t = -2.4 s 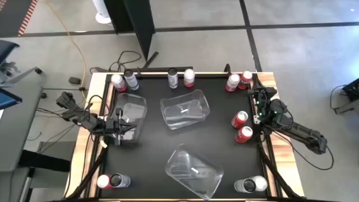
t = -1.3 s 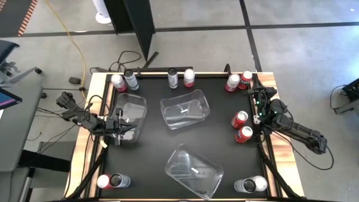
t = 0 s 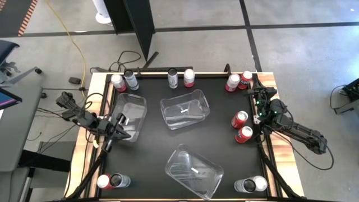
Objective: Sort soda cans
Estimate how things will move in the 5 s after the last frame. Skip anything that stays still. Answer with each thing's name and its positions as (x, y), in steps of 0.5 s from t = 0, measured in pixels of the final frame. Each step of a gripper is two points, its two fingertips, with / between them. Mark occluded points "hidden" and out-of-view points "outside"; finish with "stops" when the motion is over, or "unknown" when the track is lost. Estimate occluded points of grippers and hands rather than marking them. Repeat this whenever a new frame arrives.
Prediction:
robot's left gripper: (130, 137)/(130, 137) (133, 128)/(130, 135) (116, 88)/(120, 93) (121, 84)/(127, 93) (153, 76)/(156, 81) (136, 65)/(143, 69) (126, 65)/(136, 68) (123, 68)/(133, 72) (125, 72)/(137, 75) (128, 76)/(138, 79) (127, 76)/(136, 79)

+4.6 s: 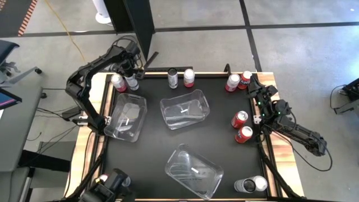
silver soda can: (131, 80) (131, 80) (131, 81) (130, 80) (131, 89) (132, 98) (136, 102) (139, 102) (142, 103) stops
robot's left gripper: (128, 76)/(138, 80) (128, 76)/(136, 79) (127, 77)/(135, 79) (125, 73)/(133, 76) (124, 85)/(132, 89) (125, 96)/(133, 101) (129, 100)/(137, 105) (134, 98)/(142, 103) (139, 99)/(146, 104) (141, 98)/(149, 103) (142, 97)/(151, 102)

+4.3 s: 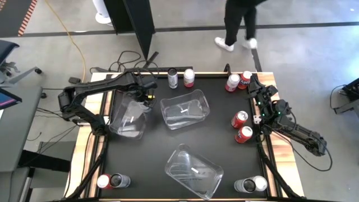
robot's left gripper: (140, 98)/(148, 103) (141, 97)/(150, 102) (141, 96)/(151, 101) (141, 96)/(151, 101) (142, 93)/(151, 99) (141, 92)/(151, 98) (141, 92)/(151, 98) (141, 91)/(151, 98) (143, 90)/(153, 96) (146, 84)/(156, 91) (157, 69)/(167, 75)

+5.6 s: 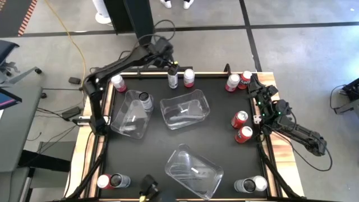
robot's left gripper: (168, 61)/(177, 68) (169, 67)/(178, 74) (170, 67)/(179, 74) (169, 66)/(178, 73) (171, 65)/(180, 72) (169, 66)/(178, 73) (171, 67)/(180, 74) (170, 67)/(180, 74) (171, 69)/(181, 76) (169, 72)/(179, 79) (172, 71)/(181, 78)

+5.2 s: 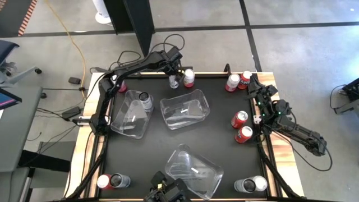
silver soda can: (174, 79) (174, 79) (170, 74) (159, 78) (143, 92) (134, 104) (137, 108) (139, 111) (141, 111) stops
robot's left gripper: (172, 72)/(180, 78) (173, 72)/(179, 77) (169, 71)/(176, 76) (156, 64)/(162, 71) (134, 85)/(141, 90) (131, 96)/(138, 102) (134, 104)/(142, 109) (139, 106)/(147, 111) (141, 107)/(149, 111) stops

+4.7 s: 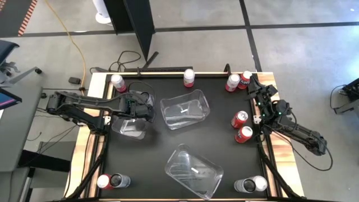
robot's left gripper: (142, 106)/(151, 111) (142, 106)/(152, 111) (140, 104)/(152, 110) (138, 100)/(150, 106) (137, 94)/(148, 100) (150, 88)/(159, 98) (165, 101)/(171, 114) (158, 132)/(156, 149) (150, 114)/(156, 129) (156, 132)/(156, 148) (130, 147)/(130, 162)
robot's right gripper: (251, 76)/(252, 76) (251, 76)/(252, 76) (251, 76)/(252, 76) (251, 76)/(252, 75) (251, 76)/(252, 75) (246, 78)/(247, 77) (236, 87)/(236, 85) (230, 88)/(230, 87) (220, 92)/(221, 91) (212, 109)/(212, 107) (204, 119)/(204, 117)

